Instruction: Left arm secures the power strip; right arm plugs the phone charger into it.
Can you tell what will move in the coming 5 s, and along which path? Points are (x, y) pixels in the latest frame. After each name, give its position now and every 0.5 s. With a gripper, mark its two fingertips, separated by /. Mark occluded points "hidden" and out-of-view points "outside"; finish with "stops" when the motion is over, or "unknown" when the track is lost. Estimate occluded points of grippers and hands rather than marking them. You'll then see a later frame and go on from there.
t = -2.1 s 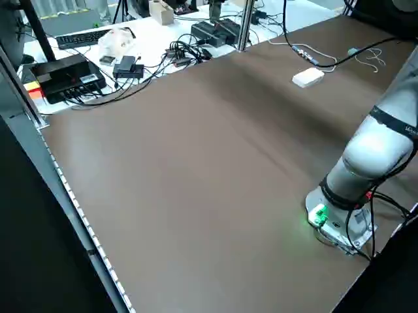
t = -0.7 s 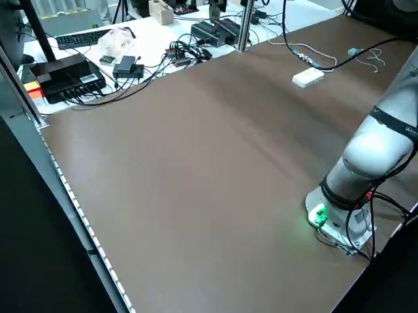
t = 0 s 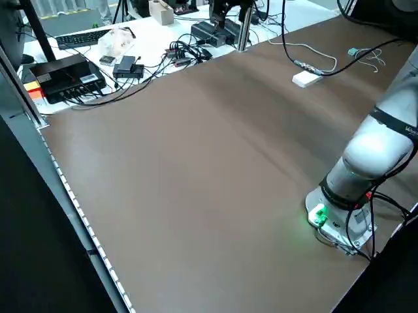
left gripper: (221, 27)/(242, 22) (229, 44)/(247, 37) (237, 56)/(253, 48) (244, 67)/(260, 57) (251, 78)/(266, 66) (262, 79)/(276, 68) (272, 80)/(285, 69) (281, 80)/(294, 69) (291, 79)/(303, 70) (297, 79)/(309, 71) (301, 80)/(311, 72)
right gripper: outside outside outside outside outside outside outside outside (340, 28)/(354, 31) (341, 32)/(355, 35) (344, 39)/(357, 42)

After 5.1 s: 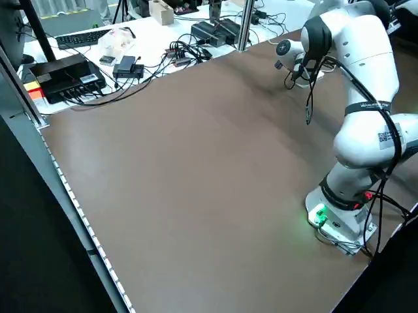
right gripper: (344, 40)/(358, 44) (345, 43)/(358, 47) (346, 46)/(359, 49) (346, 48)/(359, 52) (347, 50)/(358, 53) (348, 50)/(357, 53) (349, 50)/(356, 53) (349, 50)/(356, 53) (348, 48)/(354, 51) (346, 46)/(352, 49) (343, 45)/(349, 47)

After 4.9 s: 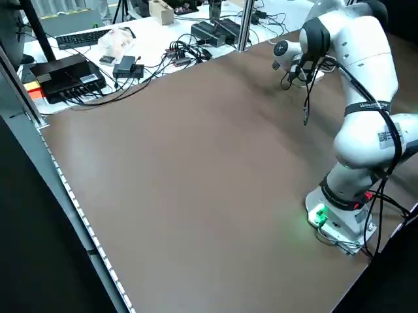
right gripper: (344, 44)/(351, 47) (338, 46)/(345, 49) (332, 48)/(339, 50) (327, 50)/(333, 53) (321, 53)/(328, 56) (316, 56)/(323, 59) (314, 58)/(320, 60) (313, 59)/(320, 62) (312, 60)/(319, 63) stops

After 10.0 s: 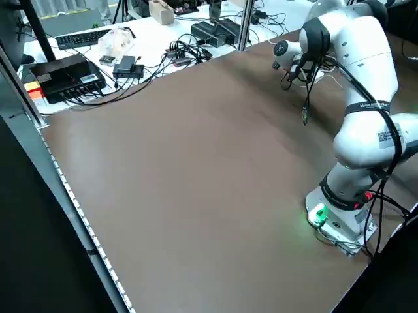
left gripper: (300, 80)/(308, 74) (299, 80)/(308, 73) (299, 79)/(309, 72) (295, 76)/(307, 68) (288, 70)/(301, 62) (280, 64)/(294, 55) (269, 55)/(284, 47) (256, 46)/(273, 40) (243, 33)/(262, 28) (231, 18)/(250, 13) outside
right gripper: (308, 62)/(321, 66) (309, 54)/(322, 58) (310, 47)/(323, 51) (312, 36)/(326, 40) (313, 28)/(328, 32) outside outside outside outside outside outside

